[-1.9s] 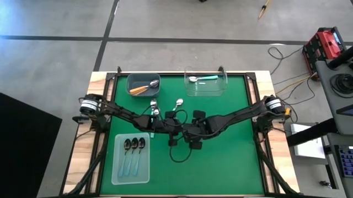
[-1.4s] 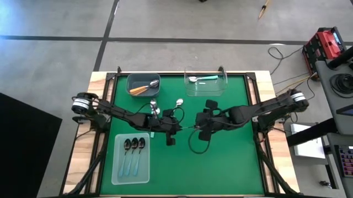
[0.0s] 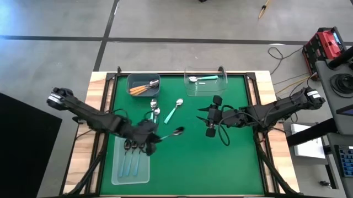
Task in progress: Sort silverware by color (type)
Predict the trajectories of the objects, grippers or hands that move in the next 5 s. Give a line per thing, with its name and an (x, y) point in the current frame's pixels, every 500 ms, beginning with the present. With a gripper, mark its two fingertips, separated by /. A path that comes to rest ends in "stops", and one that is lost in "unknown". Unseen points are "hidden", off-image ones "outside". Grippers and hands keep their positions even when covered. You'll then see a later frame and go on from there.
blue-handled spoon: (168, 136) (145, 147) (123, 157) (123, 159) (127, 158) (132, 156) (136, 157) stops
robot's left gripper: (162, 140)/(162, 140) (136, 163)/(136, 163) (116, 158)/(116, 158) (118, 162)/(119, 163) (124, 160)/(124, 161) (131, 161)/(132, 161) (134, 160)/(134, 160) (134, 160)/(134, 160) (135, 161)/(136, 161) stops
robot's right gripper: (196, 116)/(197, 110) (195, 110)/(197, 105) (195, 110)/(197, 105) (195, 111)/(197, 105) (195, 110)/(197, 105) (194, 108)/(196, 103) stops

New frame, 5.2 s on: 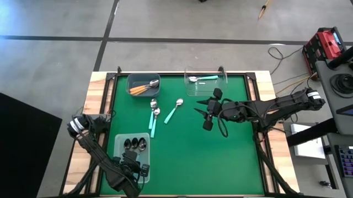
blue-handled spoon: (138, 159) (138, 159) (138, 160) (138, 160) (138, 160) (142, 160) (145, 160) stops
robot's left gripper: (136, 162)/(137, 162) (136, 162)/(137, 163) (136, 163)/(137, 163) (136, 163)/(137, 163) (136, 163)/(137, 163) (134, 162)/(139, 163) (145, 153)/(148, 156) (153, 132)/(153, 132) (154, 119)/(154, 119) (151, 101)/(151, 101) (145, 94)/(145, 94)
robot's right gripper: (194, 108)/(196, 102) (195, 108)/(196, 103) (195, 108)/(196, 103) (195, 108)/(197, 103) (195, 109)/(197, 103) (195, 109)/(197, 103) (195, 110)/(197, 105) (192, 111)/(194, 106) (189, 101)/(192, 97) (179, 100)/(182, 97) (174, 106)/(177, 103)

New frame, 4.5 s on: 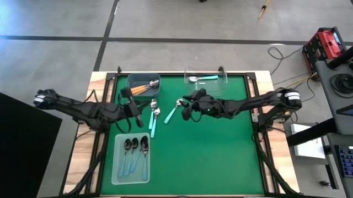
mint-handled spoon: (173, 111) (173, 111) (173, 111) hidden (179, 113) (186, 114) stops
robot's left gripper: (151, 101)/(151, 101) (145, 94)/(145, 94) (144, 89)/(144, 89) (143, 88)/(143, 88) (143, 88)/(143, 88) (143, 89)/(143, 89) (147, 92)/(147, 92) stops
robot's right gripper: (179, 100)/(182, 97) (174, 106)/(177, 103) (168, 107)/(172, 104) (165, 112)/(168, 109) (172, 116)/(172, 116) (189, 124)/(189, 124) (187, 119)/(187, 119) (190, 117)/(190, 117) (189, 115)/(189, 115) (190, 113)/(190, 113) (185, 115)/(189, 112)

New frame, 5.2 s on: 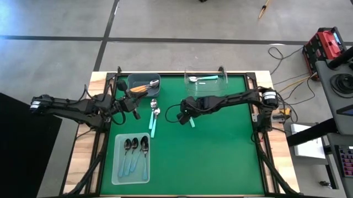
mint-handled spoon: (188, 113) (188, 113) (187, 113) (184, 116) (176, 124) (177, 130) (177, 130) (177, 130) (178, 126) (178, 112) (176, 103)
robot's left gripper: (147, 92)/(147, 92) (148, 92)/(148, 92) (152, 111)/(152, 111) (151, 115)/(151, 115) (157, 113)/(155, 118) (167, 113)/(164, 122) (174, 120)/(168, 129) (172, 124)/(170, 127) (173, 120)/(173, 120) (175, 103)/(175, 103) (172, 95)/(172, 95)
robot's right gripper: (184, 115)/(190, 112) (185, 118)/(191, 115) (188, 117)/(189, 117) (185, 119)/(186, 118) (180, 127)/(180, 126) (180, 133)/(180, 132) (180, 133)/(179, 132) (180, 133)/(179, 132) (179, 130)/(178, 125) (182, 115)/(184, 107) (181, 112)/(183, 104)

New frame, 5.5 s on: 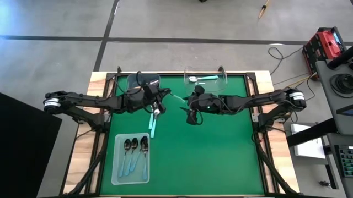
mint-handled spoon: (174, 96) (173, 91) (173, 92) (173, 92) (173, 92) (175, 93) (179, 87) (187, 76) (202, 77) (203, 78) (203, 80)
robot's left gripper: (170, 89)/(170, 89) (167, 85)/(167, 85) (168, 85)/(168, 85) (168, 85)/(168, 85) (167, 85)/(168, 86) (164, 82)/(168, 87) (152, 77)/(158, 85) (147, 76)/(154, 85) stops
robot's right gripper: (180, 107)/(182, 99) (176, 99)/(179, 91) (172, 94)/(175, 89) (173, 92)/(174, 91) (173, 92)/(174, 91) (175, 93)/(176, 92) (179, 87)/(179, 86) (187, 76)/(187, 75) (202, 78)/(202, 77) (205, 82)/(205, 81) (204, 82)/(204, 81)

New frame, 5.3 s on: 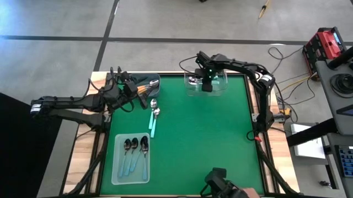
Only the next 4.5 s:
robot's left gripper: (148, 77)/(154, 86) (147, 77)/(154, 86) (147, 77)/(154, 86) (147, 77)/(154, 86) (147, 77)/(154, 86) (147, 77)/(154, 86) (147, 77)/(154, 86) (147, 78)/(154, 87) (151, 90)/(156, 98) (158, 102)/(162, 110)
robot's right gripper: (203, 83)/(203, 83) (203, 84)/(203, 83) (203, 84)/(203, 83) (203, 84)/(203, 83) (203, 84)/(203, 83) (204, 85)/(204, 84) (203, 85)/(203, 83) (202, 82)/(203, 80) (200, 82)/(201, 80) (201, 93)/(201, 91)

